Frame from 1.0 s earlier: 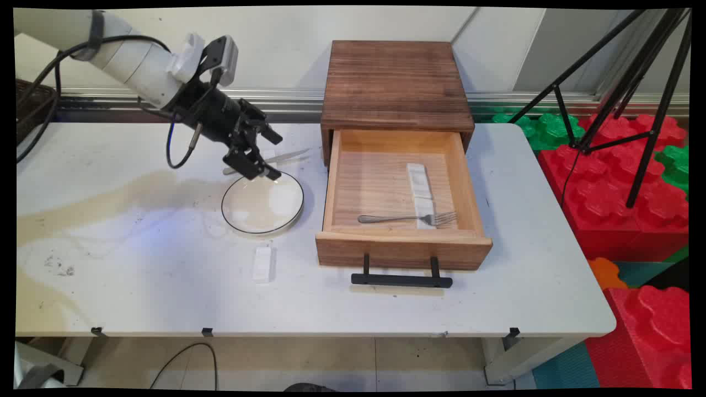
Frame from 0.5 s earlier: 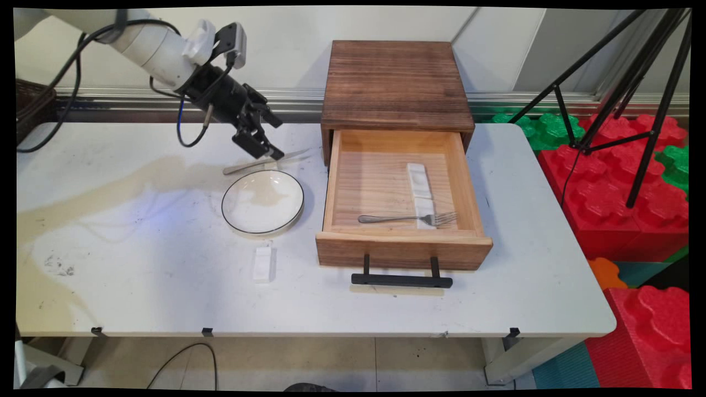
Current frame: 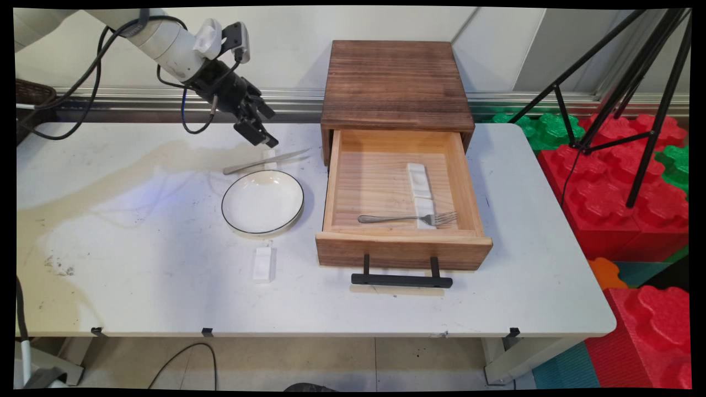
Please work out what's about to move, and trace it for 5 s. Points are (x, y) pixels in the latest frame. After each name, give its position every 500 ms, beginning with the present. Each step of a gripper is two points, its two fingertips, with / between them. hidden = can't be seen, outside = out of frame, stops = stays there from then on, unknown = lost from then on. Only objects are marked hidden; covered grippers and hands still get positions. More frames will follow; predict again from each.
silver table knife: (267, 161) (267, 161) (267, 161) (267, 161) (267, 161) (266, 161) (264, 160) (260, 157) (256, 141) (253, 120) (257, 103)
black robot gripper: (275, 144)/(271, 115) (260, 150)/(256, 124) (250, 156)/(246, 131) (253, 162)/(250, 137) (254, 167)/(252, 143) (254, 169)/(252, 150) (254, 167)/(253, 159) (251, 163)/(250, 158) (248, 150)/(248, 144) (245, 130)/(245, 125) (250, 114)/(250, 108)

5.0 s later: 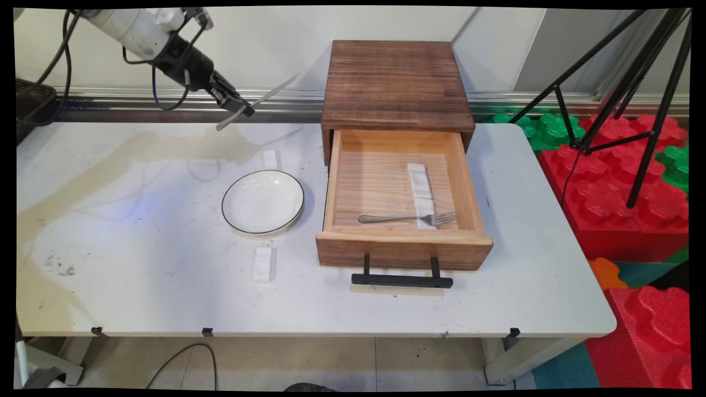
silver table knife: (257, 103) (277, 92) (307, 92) (341, 101) (380, 115) (399, 131) (403, 146) (400, 158) (398, 168) (397, 174) (396, 182)
black robot gripper: (250, 114)/(250, 108) (268, 104)/(268, 98) (292, 105)/(292, 99) (324, 115)/(325, 108) (363, 129)/(364, 121) (382, 142)/(383, 135) (387, 155)/(388, 149) (386, 167)/(386, 161) (385, 176)/(384, 170) (386, 183)/(385, 174) (388, 189)/(387, 174)

